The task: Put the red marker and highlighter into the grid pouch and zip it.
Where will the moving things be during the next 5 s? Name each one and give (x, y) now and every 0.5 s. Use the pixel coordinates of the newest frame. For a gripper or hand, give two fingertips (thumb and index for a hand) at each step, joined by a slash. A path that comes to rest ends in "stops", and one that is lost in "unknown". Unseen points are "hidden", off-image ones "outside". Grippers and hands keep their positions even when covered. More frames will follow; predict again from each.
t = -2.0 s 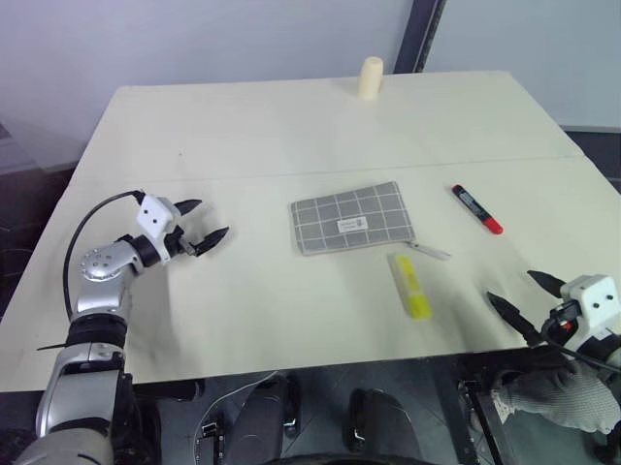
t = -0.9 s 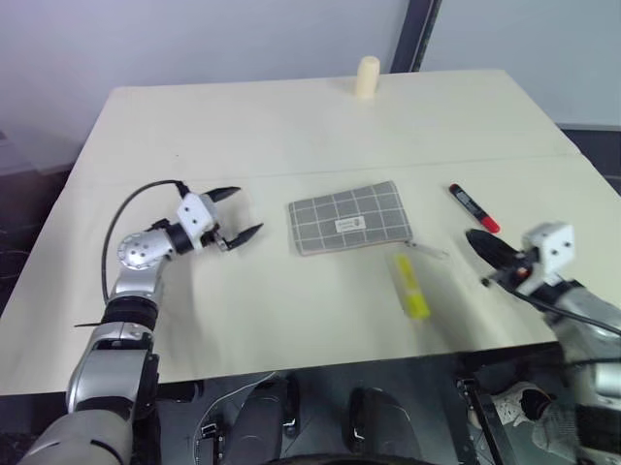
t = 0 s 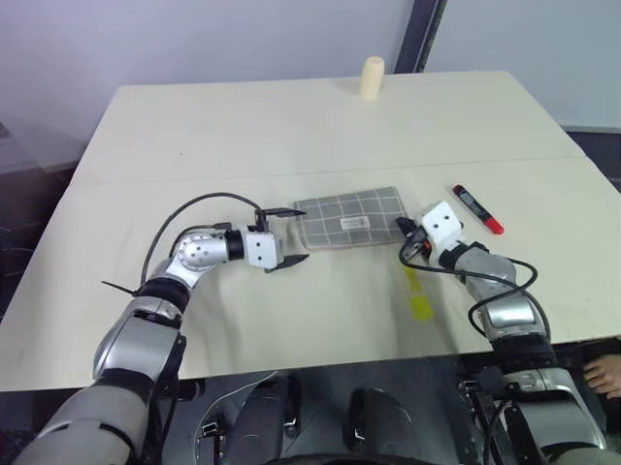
gray grid pouch: (352, 219) (352, 215) (350, 211) (353, 199) (353, 197) (347, 191) (345, 199) (344, 199) (347, 202) stops
yellow highlighter: (412, 287) (412, 287) (412, 287) (412, 287) (412, 287) (412, 287) (412, 287) hidden (412, 287) (411, 278) (410, 267)
left gripper: (307, 212)/(310, 255) (324, 227)/(322, 238) (321, 226)/(321, 232) (317, 211)/(317, 218) (317, 209)/(318, 216) (316, 208)/(317, 215) (312, 207)/(315, 214) (313, 212)/(315, 219) (316, 216)/(317, 223) stops
right gripper: (396, 220)/(400, 217) (396, 225)/(400, 222) (392, 221)/(417, 203) (402, 233)/(437, 212) (409, 229)/(416, 225) (353, 210)/(359, 206) (302, 228)/(308, 224) (290, 245)/(310, 222) (335, 268)/(361, 233) (362, 263)/(388, 238) (385, 264)/(406, 251)
human hand: (585, 364)/(584, 376) (576, 355)/(575, 364) (569, 347)/(569, 356) outside (574, 345)/(572, 354) (563, 344)/(564, 352) (561, 343)/(563, 351) (561, 343)/(563, 351) (561, 343)/(563, 351) (563, 345)/(565, 353) (566, 347)/(569, 355)

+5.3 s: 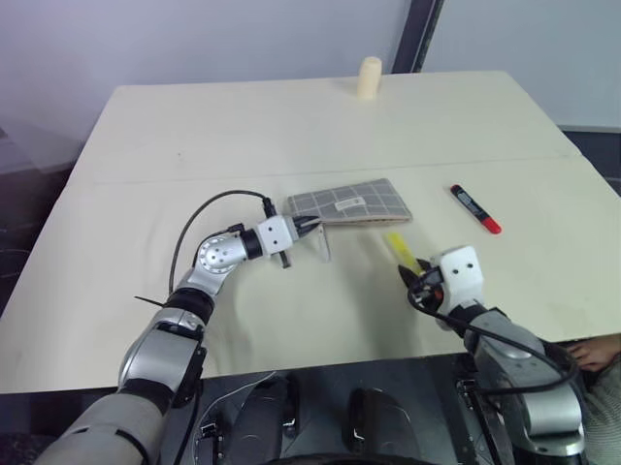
gray grid pouch: (350, 204) (357, 210) (367, 222) (369, 229) (371, 230) (371, 228) stops
yellow highlighter: (409, 261) (399, 248) (381, 241) (378, 232) hidden hidden hidden hidden hidden hidden hidden
red and black marker: (476, 209) (476, 209) (476, 209) (476, 209) (476, 209) (475, 208) (473, 206) (468, 209) (417, 246) (406, 258) (415, 255)
left gripper: (319, 216)/(321, 223) (326, 221)/(327, 229) (337, 227)/(336, 235) (341, 229)/(340, 236) (336, 222)/(335, 230) stops
right gripper: (399, 265)/(417, 259) (388, 250)/(406, 243) (374, 245)/(385, 236) (361, 253)/(390, 219) (383, 269)/(417, 231) (417, 253)/(447, 224) (452, 229)/(478, 211) (469, 225)/(488, 213) (429, 265)/(442, 254) (422, 279)/(433, 267) (431, 275)/(442, 264)

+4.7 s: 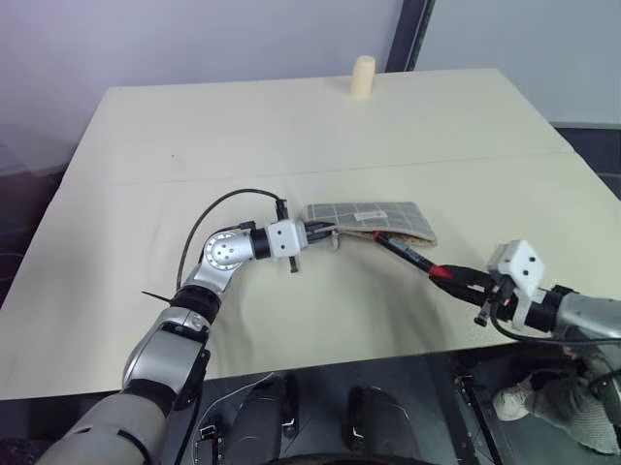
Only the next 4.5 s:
gray grid pouch: (372, 224) (371, 224) (372, 227) (372, 228) (375, 229) (387, 239) (387, 239) (383, 234) (378, 225) (376, 219)
red and black marker: (412, 256) (416, 255) (377, 240) (361, 225) (369, 226) hidden hidden hidden hidden hidden
left gripper: (335, 224)/(334, 232) (335, 225)/(334, 232) (340, 228)/(339, 235) (343, 227)/(343, 234) (341, 226)/(340, 233) (352, 243)/(350, 251) (351, 241)/(350, 249) (346, 238)/(343, 246) (331, 223)/(334, 249) (322, 203)/(333, 249)
right gripper: (428, 277)/(440, 265) (433, 274)/(444, 263) (389, 253)/(400, 241) (365, 254)/(398, 213) (389, 268)/(404, 229) (339, 294)/(364, 264) (326, 263)/(354, 252) (367, 257)/(374, 254) (399, 259)/(418, 249) (405, 263)/(437, 241)

